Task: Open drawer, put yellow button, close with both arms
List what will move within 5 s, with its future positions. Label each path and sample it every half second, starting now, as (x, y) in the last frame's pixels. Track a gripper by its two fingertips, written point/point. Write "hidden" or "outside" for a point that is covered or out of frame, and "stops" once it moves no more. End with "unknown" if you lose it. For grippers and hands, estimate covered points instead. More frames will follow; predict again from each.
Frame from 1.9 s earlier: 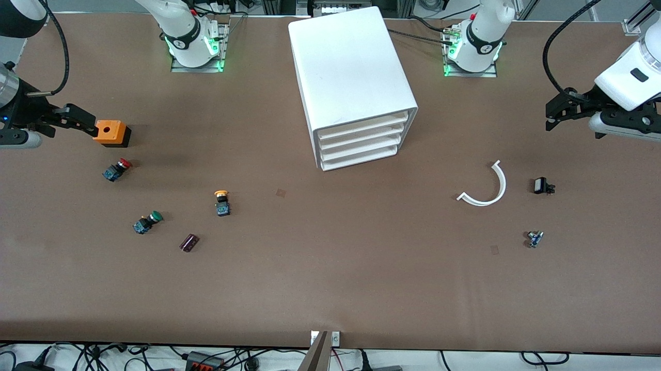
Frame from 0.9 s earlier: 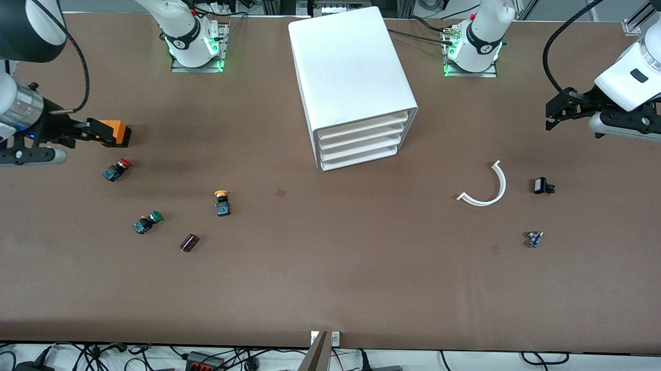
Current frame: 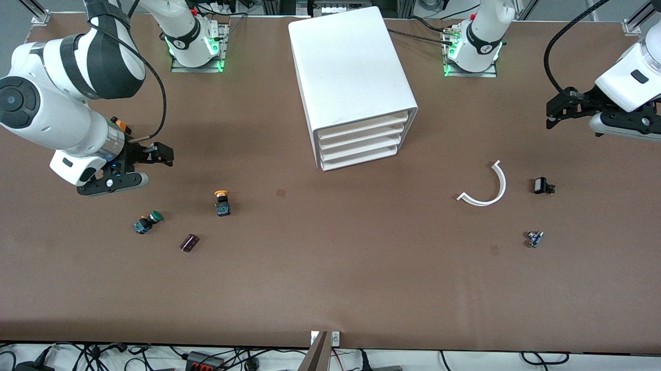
robot's left gripper: (548, 126)/(593, 133) (548, 125)/(593, 132) (548, 125)/(593, 132) (549, 125)/(593, 132) (549, 125)/(594, 132) (549, 125)/(594, 132) (548, 125)/(593, 132) (547, 123)/(591, 130) (491, 103)/(528, 117) (441, 112)/(460, 133) (398, 131)/(405, 149)
robot's right gripper: (133, 170)/(168, 163) (137, 172)/(172, 165) (146, 178)/(181, 171) (155, 179)/(187, 171) (175, 192)/(206, 184) (191, 201)/(221, 194) (197, 201)/(226, 195) (203, 202)/(231, 196) (207, 202)/(235, 197) stops

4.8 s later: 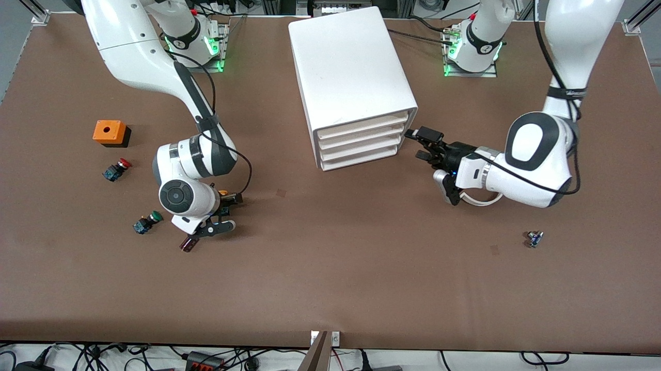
yellow button: (222, 203) (222, 203) (222, 203) (217, 205) (211, 207) (221, 201) (270, 175) (330, 136) (356, 135) (362, 139) (364, 139)
white drawer: (364, 122) (364, 122) (364, 122) (365, 128) (367, 135) (368, 141) stops
robot's left gripper: (407, 133)/(417, 153) (384, 123)/(389, 140) (378, 118)/(380, 127) (377, 121)/(377, 124) (381, 140)/(381, 142) (386, 156)/(387, 160) (399, 158)/(407, 172) (437, 170)/(460, 180) (470, 182)/(501, 189) (481, 192)/(512, 196) (479, 193)/(511, 195)
robot's right gripper: (206, 207)/(233, 201) (208, 206)/(233, 201) (209, 207)/(233, 202) (216, 210)/(228, 207) (210, 219)/(223, 216) (204, 212)/(219, 208) (257, 187)/(272, 183) (314, 149)/(330, 145) (346, 141)/(361, 138) (352, 145)/(366, 141) (356, 142)/(370, 139)

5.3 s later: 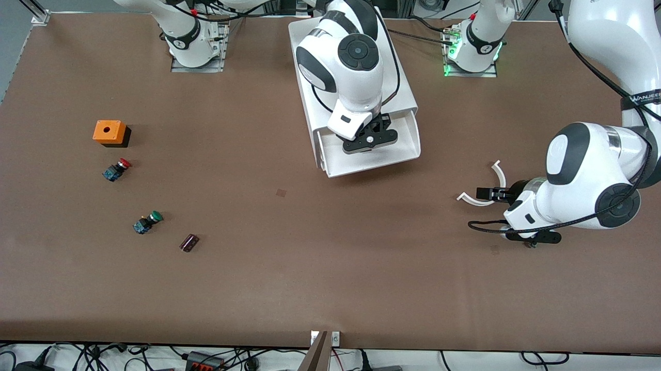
white drawer: (369, 143) (369, 143) (369, 143) (369, 142) (367, 137) (366, 131) (365, 127) (364, 123) stops
robot's left gripper: (479, 193)/(511, 195) (478, 192)/(510, 195) (449, 193)/(482, 193) (402, 196)/(433, 192) (369, 177)/(399, 174) (360, 156)/(390, 153) (351, 143)/(381, 140) (350, 140)/(380, 138) (387, 168)/(419, 165) (466, 174)/(505, 176) (531, 149)/(573, 158)
robot's right gripper: (355, 143)/(369, 140) (347, 144)/(378, 137) (314, 164)/(350, 161) (203, 206)/(240, 203) (112, 201)/(150, 203) (52, 177)/(92, 181) (22, 159)/(64, 160) (31, 147)/(73, 149) (45, 138)/(84, 139) stops

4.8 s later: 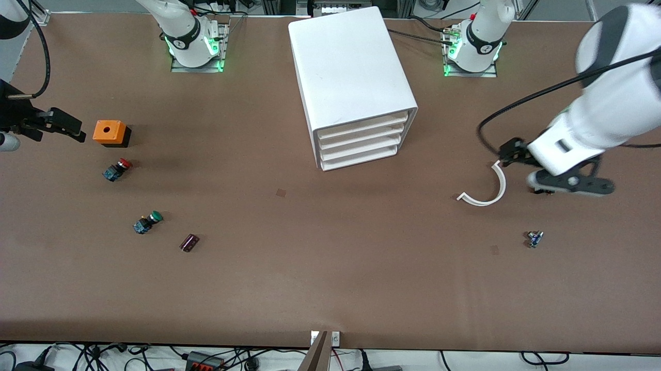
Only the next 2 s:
robot's left gripper: (506, 162)/(548, 168) (542, 134)/(583, 143) (541, 136)/(582, 145) (545, 130)/(587, 138) (546, 130)/(588, 138)

